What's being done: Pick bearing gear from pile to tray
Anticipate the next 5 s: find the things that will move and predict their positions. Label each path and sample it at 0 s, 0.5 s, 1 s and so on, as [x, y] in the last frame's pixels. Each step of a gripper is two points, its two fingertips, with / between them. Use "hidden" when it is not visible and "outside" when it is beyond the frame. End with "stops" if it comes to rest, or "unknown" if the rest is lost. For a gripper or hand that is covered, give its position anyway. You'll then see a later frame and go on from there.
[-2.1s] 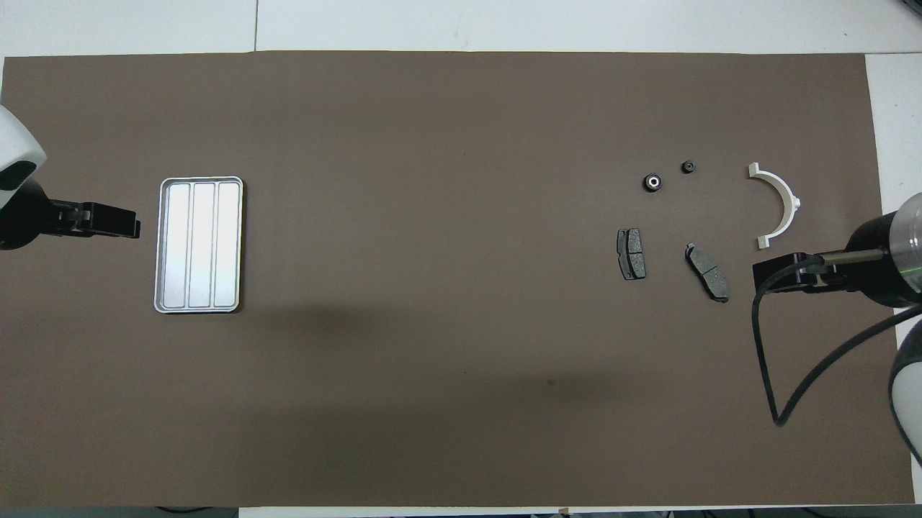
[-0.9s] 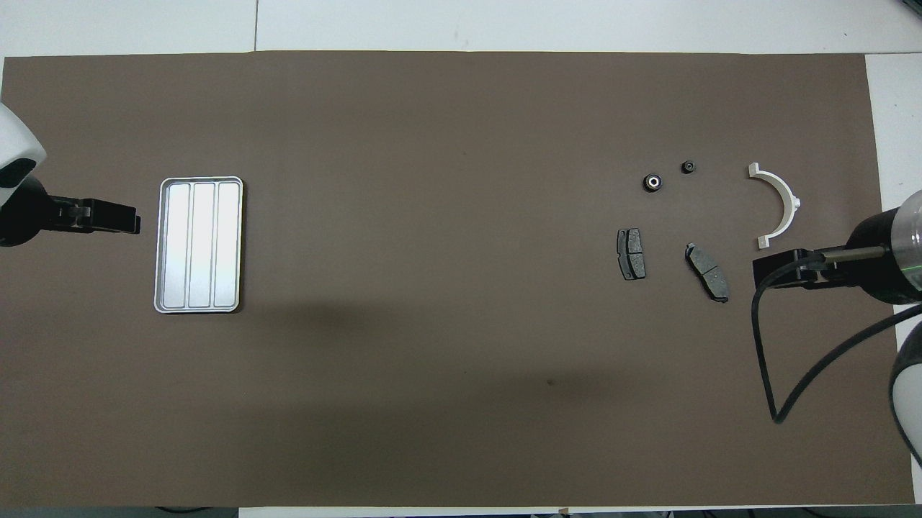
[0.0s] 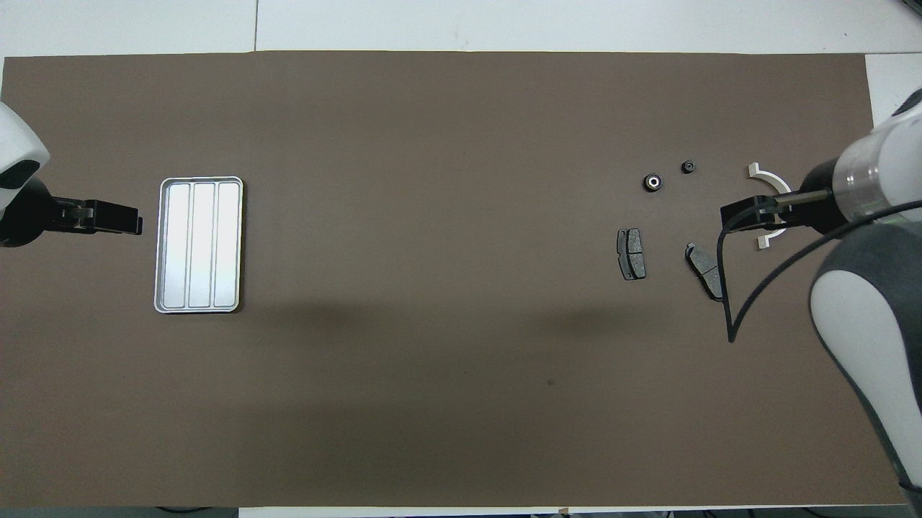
robot's right gripper: [806, 218]/[731, 225] [730, 187]/[672, 188] [686, 184]/[635, 177] [675, 177]/[630, 169] [674, 182]/[630, 172] [676, 188]/[633, 178] [661, 185]/[642, 180] [669, 188]/[650, 184] [610, 200]/[586, 193] [440, 256]/[420, 243] [423, 262]/[407, 251]

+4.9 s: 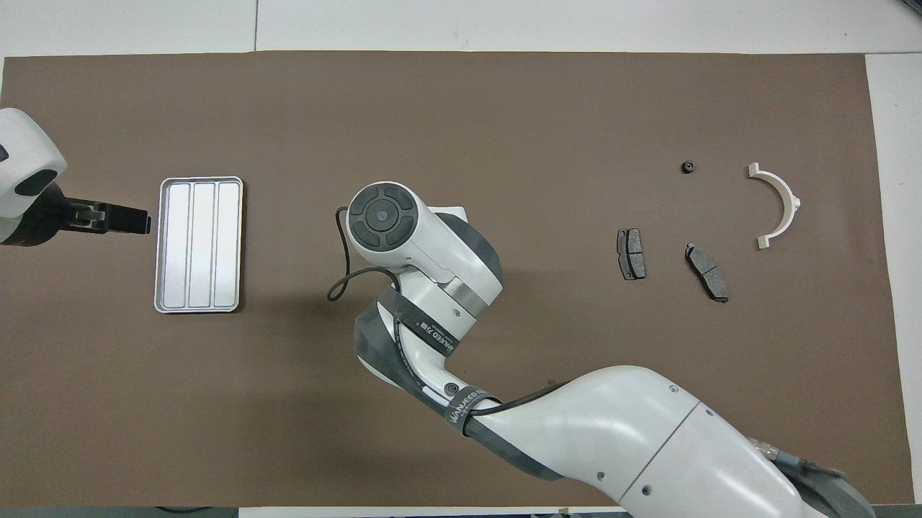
robot's left gripper: [142, 223]/[72, 218] [142, 223]/[72, 218] [145, 225]/[76, 219] [149, 222]/[79, 216] [340, 226]/[277, 225] [429, 200]/[377, 196] [446, 213]/[397, 207] [440, 231]/[395, 223] [431, 243]/[386, 233] [438, 247]/[394, 237] [440, 255]/[397, 244]
robot's right gripper: [422, 263]/[406, 251] [426, 258]/[411, 247] [445, 260]/[415, 237] [611, 169]/[555, 148] [733, 159]/[679, 147] [726, 180]/[676, 171] [717, 184]/[668, 176] [713, 179]/[673, 172] [713, 175]/[673, 169] [708, 172]/[679, 167] [702, 169]/[689, 166]

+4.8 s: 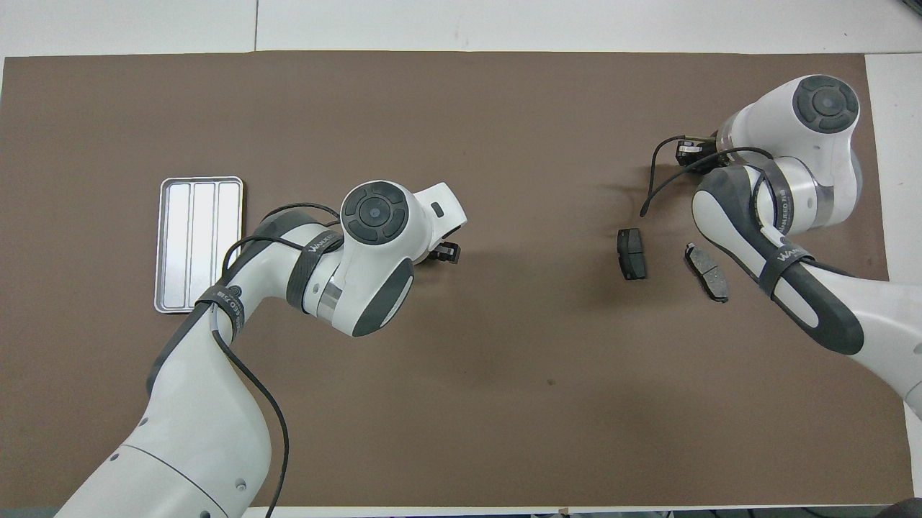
larger black bearing gear: hidden hidden hidden hidden [171, 222] [183, 243] [196, 266] [201, 273] [205, 279] stops
robot's left gripper: [440, 252]/[397, 241] [438, 258]/[396, 248] [432, 255]/[415, 251] [310, 217]/[291, 213] [158, 220]/[139, 213] [196, 252]/[179, 244] [198, 269]/[181, 261] [207, 279]/[190, 271] [210, 283]/[193, 275] [211, 284]/[193, 275] [200, 271]/[161, 257]
robot's right gripper: [702, 169]/[688, 166] [713, 177]/[699, 175] [726, 182]/[708, 181] [636, 221]/[618, 213] [556, 229]/[540, 220] [451, 264]/[439, 255] [450, 267]/[439, 259] [456, 269]/[431, 251] [486, 239]/[446, 206] [537, 204]/[491, 175] [591, 186]/[539, 169]

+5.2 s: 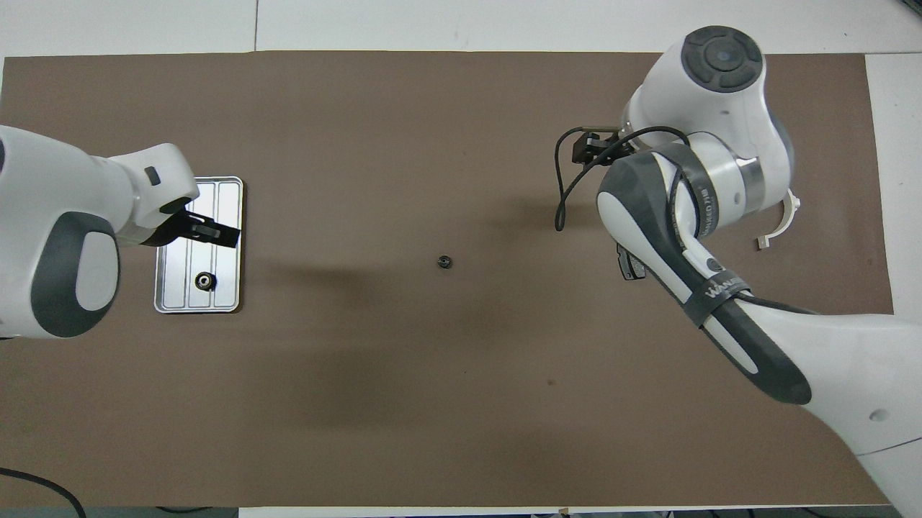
robot's left gripper: [234, 235]/[194, 223] [414, 256]/[375, 246] [457, 263]/[420, 254] [458, 259]/[423, 251] [458, 260]/[423, 252] [460, 258]/[426, 250] [461, 256]/[426, 249] [463, 264]/[429, 256] [462, 266]/[428, 258] [454, 264]/[434, 259] [406, 247]/[393, 244]
robot's right gripper: [644, 171]/[589, 165] [753, 162]/[691, 167] [831, 230]/[753, 235] [860, 268]/[773, 270] [867, 251]/[779, 252] [871, 250]/[783, 250] [857, 233]/[772, 230] stops

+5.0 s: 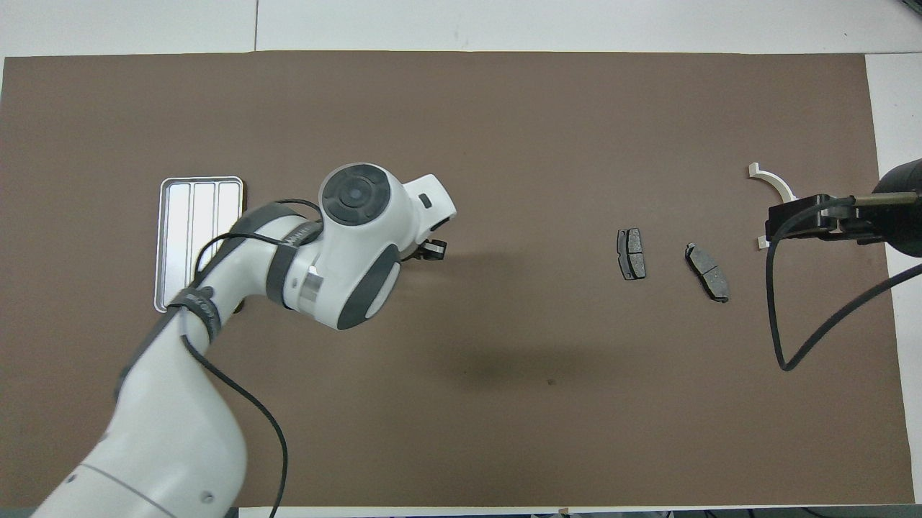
robot's left gripper: [415, 250]/[402, 247] [166, 220]/[151, 215] [189, 215]/[176, 210] [220, 208]/[208, 204] [218, 211]/[206, 206] [209, 212]/[198, 205] [203, 212]/[189, 204] [208, 223]/[169, 208] [94, 239]/[27, 226] [59, 245]/outside [60, 242]/outside

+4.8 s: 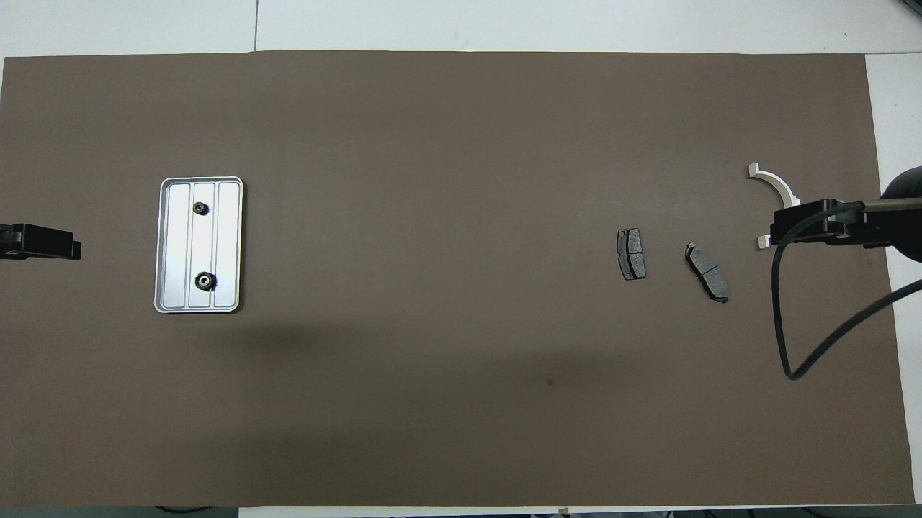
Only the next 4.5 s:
robot's left gripper: [70, 249]/outside [59, 237]/outside [84, 235]/[7, 233] [86, 234]/[11, 232] [60, 214]/outside [67, 214]/outside [74, 214]/outside [72, 213]/outside [73, 213]/outside [87, 219]/[10, 216]

